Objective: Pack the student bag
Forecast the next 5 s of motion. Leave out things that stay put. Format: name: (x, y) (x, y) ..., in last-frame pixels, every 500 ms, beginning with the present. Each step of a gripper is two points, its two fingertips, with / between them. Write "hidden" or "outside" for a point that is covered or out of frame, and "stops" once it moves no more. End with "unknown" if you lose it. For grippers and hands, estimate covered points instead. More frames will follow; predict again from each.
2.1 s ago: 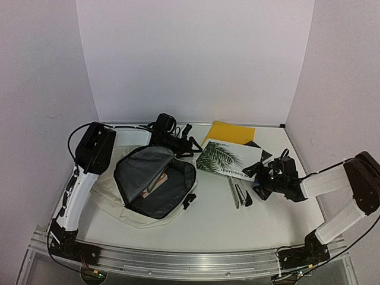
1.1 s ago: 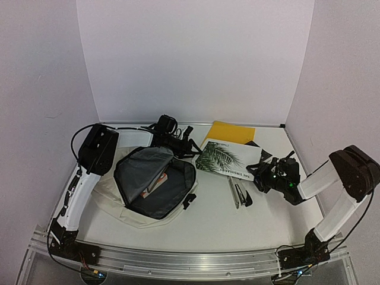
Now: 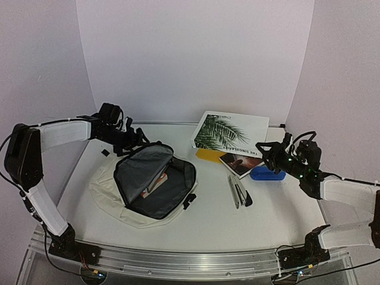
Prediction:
cream backpack: (143, 183) (143, 183) (143, 183) (143, 181) (142, 177) (141, 174) (142, 173) (144, 169) (143, 166) (138, 164) (138, 164)
white palm-leaf book: (230, 134) (223, 142) (213, 159) (204, 170) (201, 170) (198, 171) (193, 165) (179, 159) (159, 157) (138, 156) (136, 156)
robot's left gripper: (134, 151)/(149, 143) (109, 169)/(128, 160) (117, 172)/(126, 168) (121, 155)/(121, 155) (129, 137)/(129, 137) (131, 132)/(131, 131) (134, 129)/(134, 129) (136, 129)/(136, 129) (139, 128)/(139, 128) stops
robot's right gripper: (258, 145)/(259, 151) (255, 150)/(258, 156) (244, 163)/(246, 168) (233, 174)/(236, 179) (233, 175)/(236, 180) (233, 172)/(235, 177) (226, 166)/(229, 171) (212, 155)/(215, 161) (180, 155)/(184, 161) (159, 161)/(167, 169) (172, 155)/(184, 162)

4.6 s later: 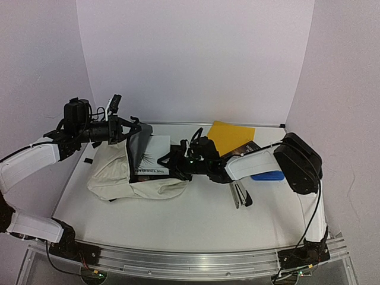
cream backpack: (138, 164) (138, 164) (138, 164) (136, 164) (135, 163) (135, 164) (135, 166) (139, 166) (148, 164) (154, 164) (153, 164)
white palm-leaf book: (136, 156) (136, 157) (132, 157) (126, 156) (123, 155) (123, 155) (123, 156) (128, 156) (138, 155) (144, 154) (144, 154)
robot's left gripper: (140, 128)/(141, 128) (140, 127)/(140, 127) (143, 130)/(143, 129) (155, 133)/(155, 133) (152, 135)/(152, 135) (121, 134)/(122, 134) (108, 154)/(109, 154) (103, 161)/(103, 161) (126, 155)/(126, 155) (119, 158)/(129, 151) (105, 148)/(121, 136)
robot's right gripper: (159, 161)/(168, 170) (172, 155)/(183, 162) (163, 161)/(170, 165) (150, 164)/(154, 167) (150, 163)/(159, 167) (173, 150)/(189, 154) (179, 163)/(191, 166) (185, 166)/(185, 166) (211, 165)/(211, 165) (211, 159)/(225, 165) (252, 135)/(270, 146)

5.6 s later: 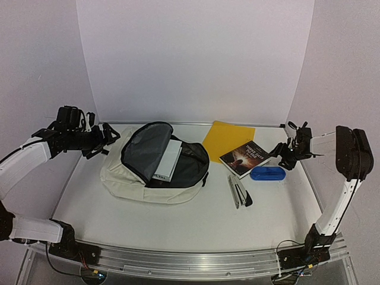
dark book Three Days to See: (246, 159) (245, 159) (244, 160) (248, 150) (233, 137) (219, 135) (205, 135) (198, 134) (192, 140) (185, 162) (187, 172)
robot's left gripper: (103, 148)/(119, 136) (103, 149)/(120, 137) (103, 149)/(120, 137) (107, 146)/(122, 135) (136, 122)/(149, 117) (166, 135)/(175, 133) (179, 130)/(186, 126) (187, 125)/(187, 123) (185, 132)/(185, 131) (179, 154)/(179, 153) (184, 164)/(184, 164)
robot's right gripper: (270, 154)/(279, 163) (264, 154)/(270, 162) (265, 156)/(267, 159) (268, 144)/(268, 145) (255, 115)/(255, 116) (239, 113)/(239, 113) (227, 109)/(227, 109) (221, 107)/(221, 107) (219, 106)/(220, 113) (216, 123)/(224, 125) (209, 144)/(213, 143)

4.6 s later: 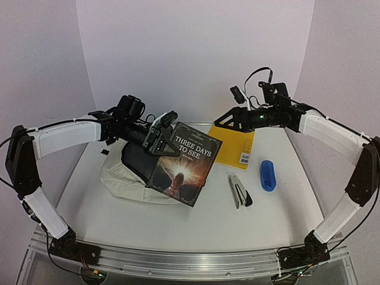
dark book Three Days to See: (185, 164) (187, 173) (187, 177) (189, 175) (190, 175) (199, 158) (207, 134) (210, 130) (209, 135) (200, 141) (193, 147)
robot's left gripper: (180, 154)/(180, 154) (184, 165)/(184, 164) (184, 167)/(184, 167) (185, 165)/(185, 164) (186, 165)/(187, 164) (154, 146)/(163, 140) (119, 148)/(130, 137) (123, 152)/(131, 144) (131, 142)/(132, 142) (131, 116)/(131, 116) (135, 115)/(135, 115)
robot's right gripper: (215, 124)/(224, 126) (208, 144)/(213, 144) (207, 141)/(206, 141) (203, 148)/(205, 148) (203, 155)/(202, 155) (209, 145)/(209, 145) (226, 115)/(227, 116) (228, 117)/(228, 118) (227, 123)/(227, 124) (220, 131)/(220, 132) (210, 138)/(210, 139)

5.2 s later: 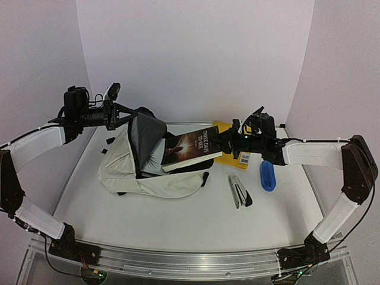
dark book Three Days to See: (191, 149) (177, 148) (166, 149) (158, 154) (158, 154) (157, 154) (152, 153) (149, 153) (146, 152) stops
robot's left gripper: (137, 113)/(137, 113) (141, 116)/(141, 116) (142, 117)/(142, 117) (143, 117)/(143, 117) (143, 117)/(143, 117) (143, 117)/(143, 117) (144, 118)/(144, 117) (144, 118)/(144, 118) (135, 126)/(135, 125) (120, 144)/(124, 141) (109, 145)/(124, 134)
robot's right gripper: (210, 140)/(210, 141) (202, 142)/(203, 143) (176, 143)/(177, 145) (179, 139)/(191, 148) (183, 145)/(192, 150) (182, 157)/(186, 160) (175, 157)/(177, 158) (168, 157)/(169, 158) (175, 142)/(185, 146) (215, 144)/(227, 150) (241, 156)/(251, 162)

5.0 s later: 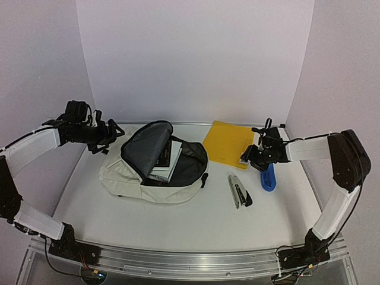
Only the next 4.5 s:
yellow folder: (229, 144) (229, 144) (228, 144) (230, 142) (241, 134) (247, 124) (221, 102) (175, 100) (166, 132) (169, 138)
robot's left gripper: (108, 145)/(124, 133) (104, 144)/(120, 131) (103, 144)/(119, 131) (104, 144)/(120, 131) (111, 135)/(125, 123) (133, 123)/(145, 112) (153, 120)/(162, 108) (130, 109)/(142, 97) (117, 130)/(131, 116) (125, 135)/(136, 122)
robot's right gripper: (242, 157)/(251, 164) (244, 163)/(251, 168) (244, 162)/(246, 164) (247, 161)/(247, 162) (256, 144)/(256, 144) (262, 131)/(262, 131) (257, 104)/(257, 104) (204, 105)/(204, 105) (195, 142)/(195, 142) (201, 154)/(201, 154)

